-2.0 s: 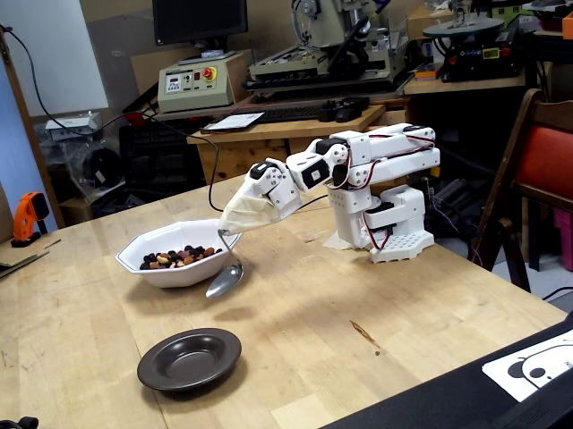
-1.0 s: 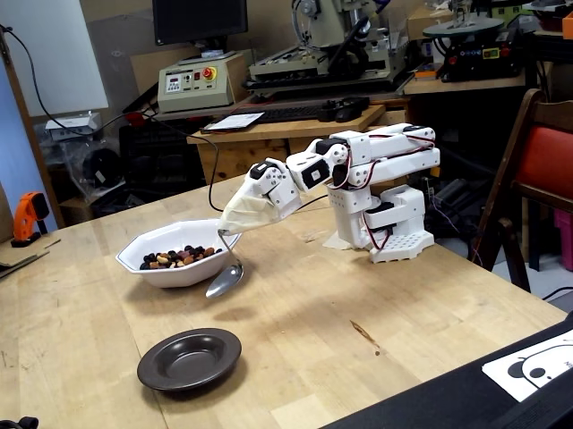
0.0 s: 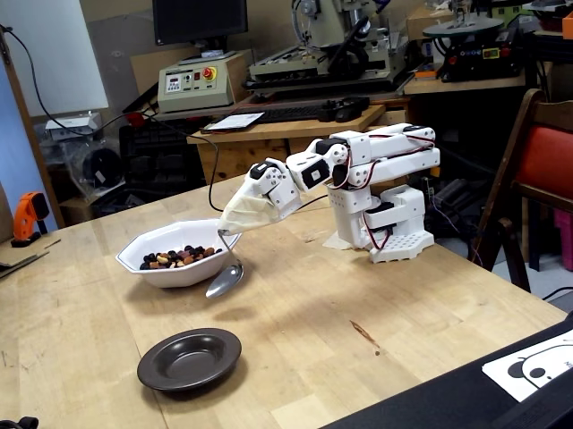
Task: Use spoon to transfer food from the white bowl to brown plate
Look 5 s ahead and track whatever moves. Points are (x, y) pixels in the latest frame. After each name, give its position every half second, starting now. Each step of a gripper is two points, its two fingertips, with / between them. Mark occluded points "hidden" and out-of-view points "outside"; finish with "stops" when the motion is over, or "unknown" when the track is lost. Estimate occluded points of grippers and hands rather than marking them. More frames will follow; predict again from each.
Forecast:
bent metal spoon: (227, 271) (227, 271) (227, 271) (227, 271) (227, 271) (227, 271) (226, 270) (226, 266) (206, 254) (189, 247) (191, 256)
white taped gripper: (219, 228)/(222, 232) (219, 228)/(222, 232) (219, 228)/(222, 232) (219, 228)/(222, 232) (219, 228)/(222, 232) (219, 228)/(222, 232) (218, 227)/(221, 231) (214, 223)/(217, 228) (199, 209)/(201, 214) (191, 202)/(193, 206) (192, 211)/(194, 215)

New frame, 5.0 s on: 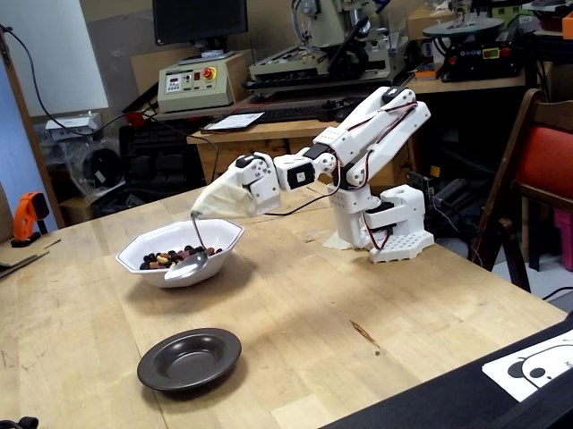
bent metal spoon: (191, 256) (162, 247) (152, 261) (144, 260) (139, 251) (137, 240) (142, 227) (148, 216) (152, 211) (156, 212) (164, 219)
white taped gripper: (192, 211)/(194, 215) (166, 201)/(168, 206) (159, 216)/(162, 220) (157, 216)/(159, 220) (153, 209)/(155, 214) (149, 200)/(151, 204) (152, 189)/(153, 194) (157, 180)/(159, 185) (160, 176)/(162, 181) (163, 178)/(165, 183) (169, 183)/(171, 188)

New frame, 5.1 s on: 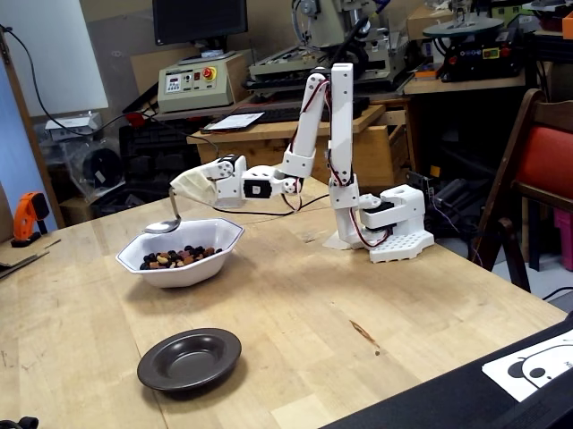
bent metal spoon: (166, 220) (180, 217) (185, 206) (186, 212) (183, 208) (184, 211) (185, 216) (182, 225) (178, 235) (183, 238) (190, 240)
white taped gripper: (170, 184)/(172, 189) (184, 181)/(185, 186) (186, 173)/(188, 178) (185, 180)/(187, 185) (184, 183)/(186, 187) (184, 185)/(186, 190) (185, 188)/(187, 193) (181, 197)/(184, 202) (176, 208)/(179, 212) (181, 215)/(184, 219) (189, 221)/(191, 225)

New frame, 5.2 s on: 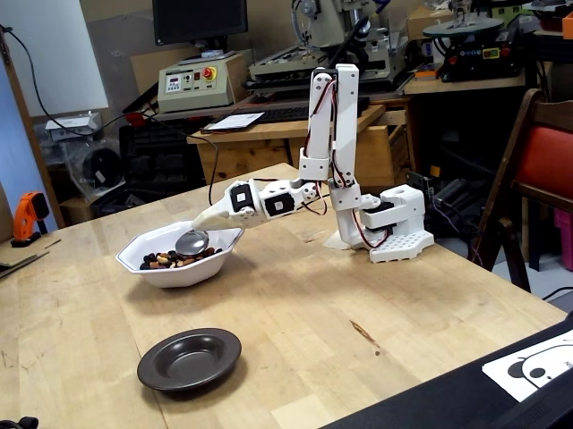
bent metal spoon: (192, 240) (192, 250) (192, 260) (187, 266) (177, 264) (167, 262) (151, 252) (142, 248) (138, 257) (127, 247) (126, 244)
portion of nuts and dried fruit: (185, 260) (184, 263) (183, 266) (178, 268) (169, 269) (160, 270) (144, 260) (136, 257) (132, 266) (120, 255) (118, 253)
white taped gripper: (192, 223)/(194, 228) (192, 230)/(194, 234) (192, 236)/(194, 241) (188, 238)/(191, 242) (179, 230)/(181, 235) (170, 223)/(172, 228) (158, 210)/(160, 214) (149, 206)/(151, 210) (140, 213)/(143, 217) (131, 202)/(133, 206) (133, 198)/(136, 202)

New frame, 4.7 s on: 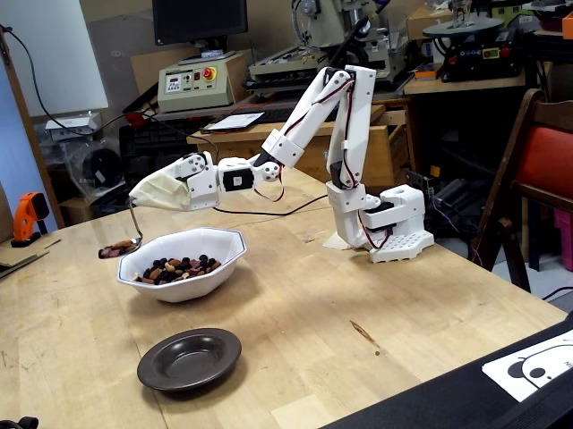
bent metal spoon: (124, 241) (127, 246) (144, 259) (163, 267) (163, 267) (187, 291) (192, 299) (185, 296) (178, 291) (173, 287) (165, 279)
portion of nuts and dried fruit: (116, 249) (119, 256) (135, 271) (155, 280) (155, 280) (180, 305) (185, 313) (180, 309) (181, 331) (189, 359) (191, 364)
white taped gripper: (129, 197)/(132, 201) (136, 198)/(139, 203) (154, 206)/(157, 212) (174, 213)/(176, 218) (174, 213)/(176, 218) (192, 239)/(195, 244) (198, 248)/(201, 253) (197, 248)/(200, 252) (195, 247)/(199, 251) stops

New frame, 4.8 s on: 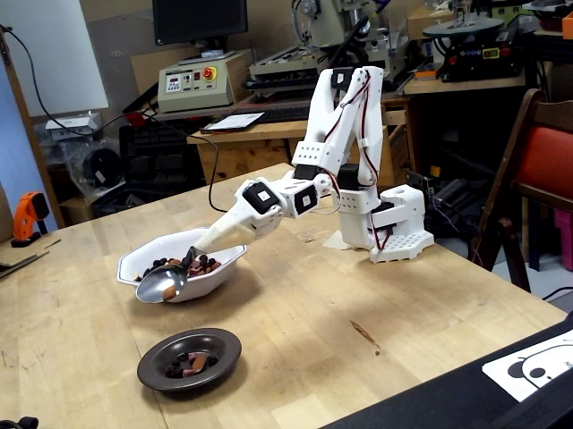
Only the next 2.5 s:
bent metal spoon: (167, 281) (163, 276) (184, 295) (199, 309) (190, 306) (169, 292)
white taped gripper: (192, 245)/(197, 250) (193, 244)/(198, 250) (216, 265)/(221, 271) (227, 275)/(233, 280) (203, 258)/(208, 262) (173, 238)/(176, 243)

